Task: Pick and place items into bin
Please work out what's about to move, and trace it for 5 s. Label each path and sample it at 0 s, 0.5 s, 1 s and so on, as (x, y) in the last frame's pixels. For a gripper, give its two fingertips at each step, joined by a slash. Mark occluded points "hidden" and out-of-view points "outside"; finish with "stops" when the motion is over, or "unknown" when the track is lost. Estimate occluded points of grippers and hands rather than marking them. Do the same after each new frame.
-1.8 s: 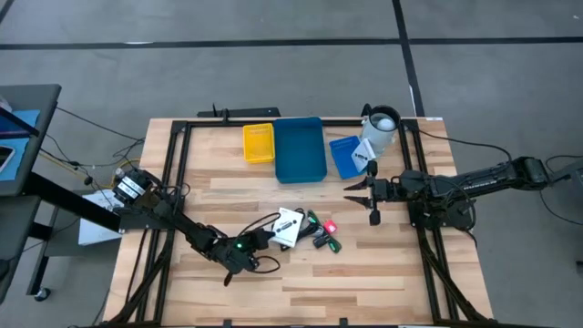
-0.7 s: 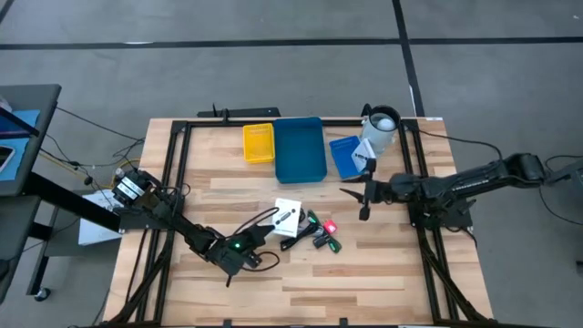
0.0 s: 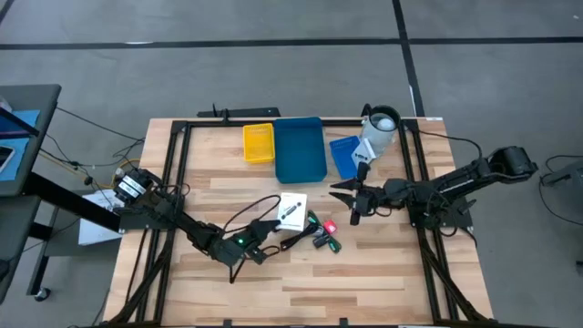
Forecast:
white product box: (292, 211) (295, 205) (298, 203) (298, 203) (298, 203) (298, 204) (298, 204) (298, 204) (300, 200) (309, 179) (317, 158)
robot's left gripper: (280, 221)/(279, 222) (283, 217)/(282, 217) (286, 214)/(285, 215) (286, 214)/(285, 215) (286, 214)/(286, 215) (286, 214)/(286, 215) (286, 214)/(286, 215) (286, 214)/(285, 215) (285, 212)/(284, 215) (277, 202)/(277, 206) (269, 186)/(273, 194)
robot's right gripper: (329, 193)/(330, 187) (324, 195)/(325, 190) (315, 202)/(315, 194) (314, 204)/(315, 194) (308, 216)/(307, 207) (300, 223)/(297, 216) (299, 218)/(298, 216) (299, 216)/(298, 215) (299, 216)/(299, 214) (302, 203)/(302, 201) (306, 175)/(308, 172)

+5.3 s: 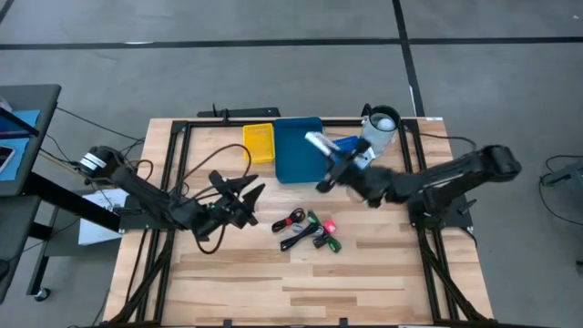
white product box: (322, 146) (333, 143) (344, 140) (351, 142) (354, 144) (355, 146) (354, 150) stops
robot's left gripper: (258, 175)/(265, 184) (261, 180)/(266, 187) (264, 184)/(268, 192) (270, 185)/(274, 192) (273, 177)/(277, 185) (273, 177)/(277, 185) (273, 177)/(277, 185) (273, 177)/(277, 185) (273, 177)/(277, 185) (277, 185)/(280, 194) (274, 183)/(277, 195)
robot's right gripper: (321, 145)/(323, 143) (339, 124)/(341, 122) (344, 133)/(346, 132) (353, 140)/(355, 139) (354, 143)/(357, 143) (355, 142)/(359, 141) (355, 142)/(359, 141) (354, 142)/(359, 141) (340, 160)/(344, 157) (335, 203)/(337, 198) (336, 215)/(337, 210)

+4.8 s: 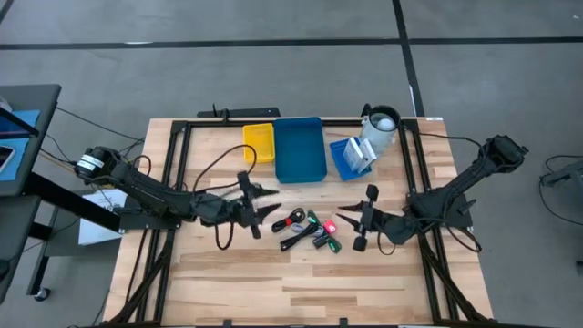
robot's left gripper: (279, 191)/(282, 202) (263, 199)/(263, 209) (243, 152)/(249, 161) (246, 186)/(247, 196) (240, 176)/(242, 186) (241, 179)/(242, 189) stops
robot's right gripper: (336, 214)/(338, 209) (333, 208)/(334, 202) (328, 207)/(327, 201) (312, 220)/(310, 215) (309, 228)/(307, 223) (312, 236)/(307, 226) (330, 230)/(325, 220) stops

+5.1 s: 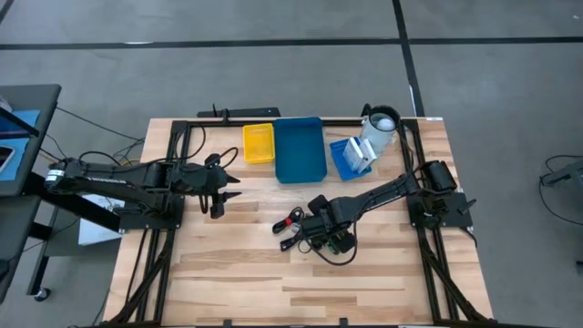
robot's left gripper: (240, 182)/(241, 192) (240, 182)/(241, 192) (240, 182)/(241, 192) (240, 182)/(241, 192) (240, 182)/(241, 192) (240, 182)/(241, 192) (241, 181)/(242, 191) (246, 175)/(248, 185) (254, 170)/(257, 180) (262, 182)/(258, 192) (272, 174)/(268, 177)
robot's right gripper: (332, 232)/(324, 221) (331, 234)/(323, 224) (333, 237)/(324, 227) (333, 236)/(324, 227) (333, 235)/(325, 225) (334, 230)/(327, 222) (329, 226)/(323, 218) (308, 215)/(302, 206) (292, 204)/(286, 193) (288, 198)/(282, 187) (284, 197)/(278, 187)

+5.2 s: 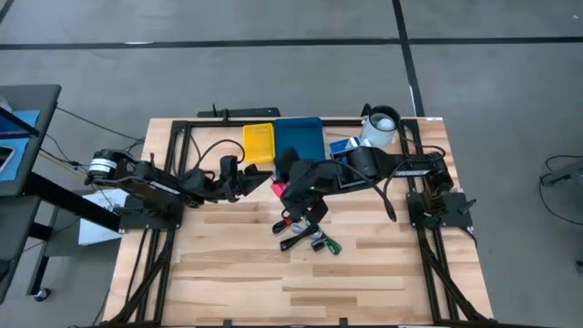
small pink charger: (278, 189) (278, 188) (280, 180) (281, 175) stops
robot's left gripper: (272, 172)/(268, 176) (274, 169)/(271, 176) (275, 170)/(271, 176) (275, 171)/(272, 176) (279, 173)/(278, 177) (278, 170)/(277, 174) (283, 177)/(279, 183) stops
robot's right gripper: (282, 196)/(274, 184) (282, 195)/(275, 183) (285, 188)/(278, 176) (284, 180)/(279, 169) (285, 180)/(279, 168) (285, 179)/(280, 169) (286, 180)/(281, 169) (286, 182)/(281, 171) (286, 185)/(280, 173) (282, 185)/(282, 184) (281, 183)/(281, 183)

